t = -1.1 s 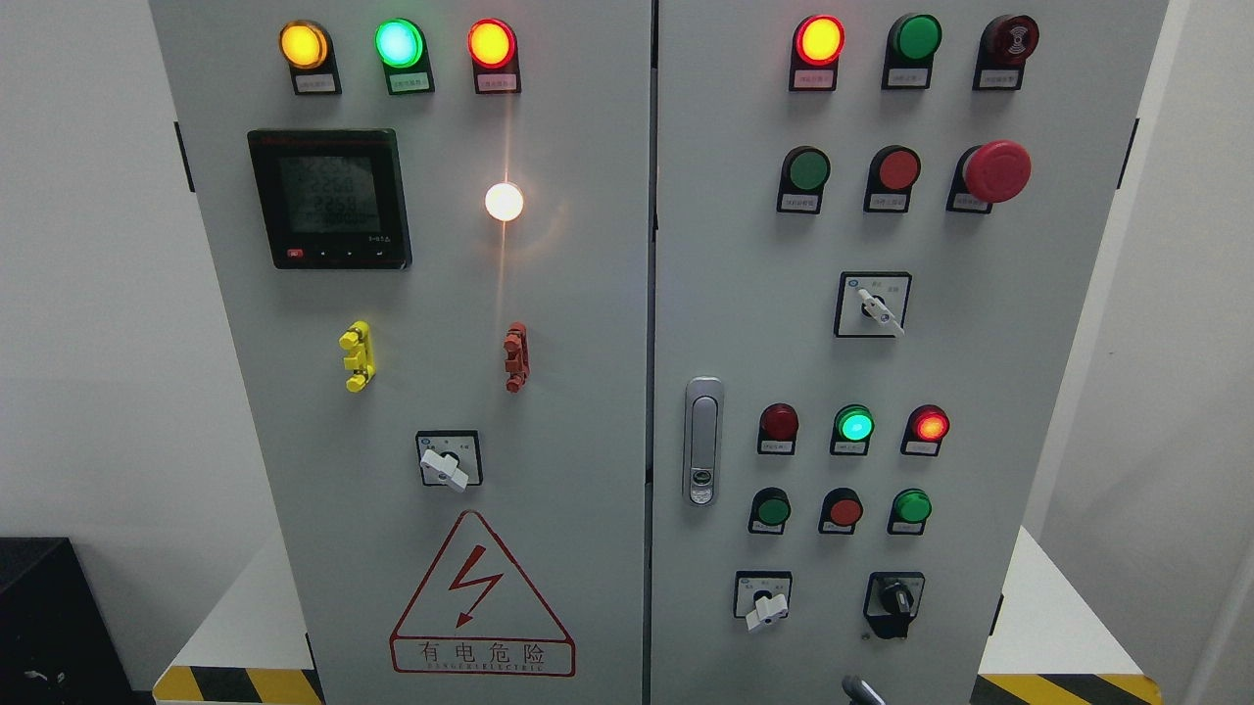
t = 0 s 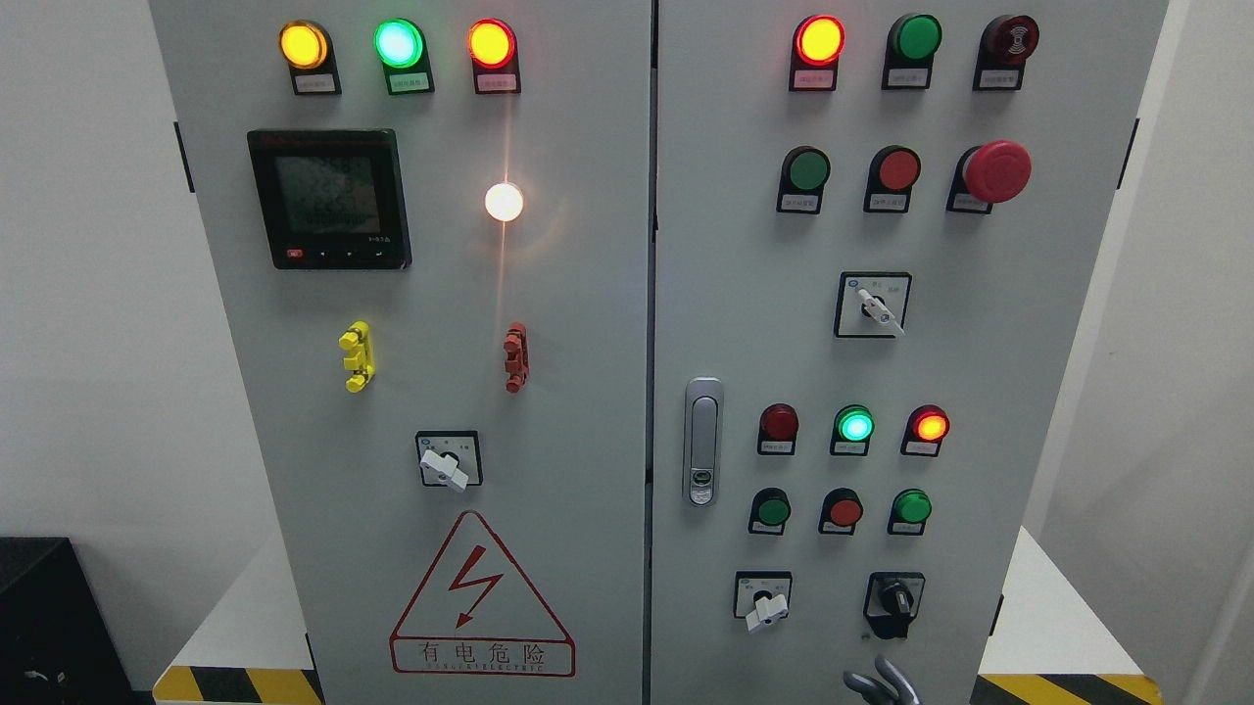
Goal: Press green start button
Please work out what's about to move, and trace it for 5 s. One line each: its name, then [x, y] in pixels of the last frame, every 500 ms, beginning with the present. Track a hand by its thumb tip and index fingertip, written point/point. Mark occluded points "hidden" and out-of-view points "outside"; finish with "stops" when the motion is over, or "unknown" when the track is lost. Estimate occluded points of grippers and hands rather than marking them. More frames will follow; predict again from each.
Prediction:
grey robot hand: [819, 703]/[880, 662] [807, 703]/[878, 631] [780, 703]/[848, 603] [766, 702]/[836, 582] [751, 699]/[824, 561] [740, 692]/[813, 545] [733, 678]/[803, 536] [726, 664]/[794, 527] [720, 653]/[784, 519] [715, 647]/[776, 515] [712, 642]/[773, 512]

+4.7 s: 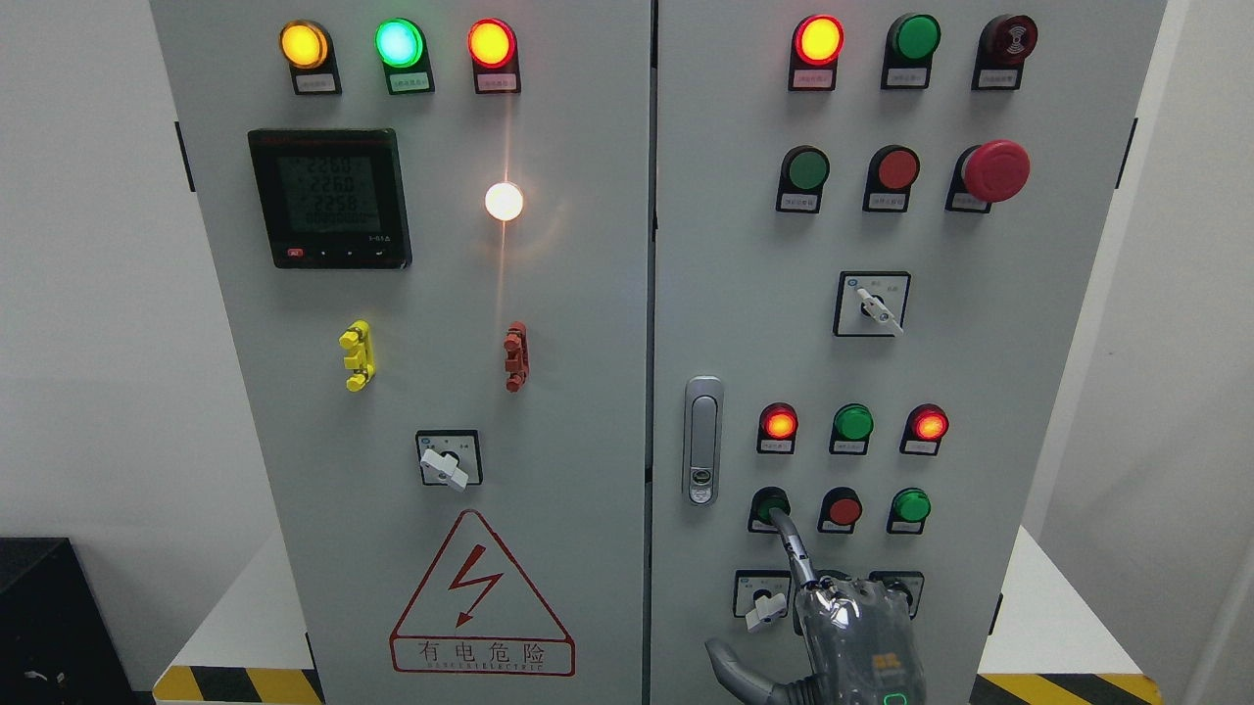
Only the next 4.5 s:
grey robot hand: [713, 644]/[774, 513] [712, 641]/[772, 511] [711, 643]/[771, 512] [710, 646]/[769, 514] [715, 653]/[778, 521] [745, 657]/[814, 540] [774, 651]/[844, 546] [788, 642]/[850, 533] [805, 648]/[844, 539] [821, 660]/[837, 556]

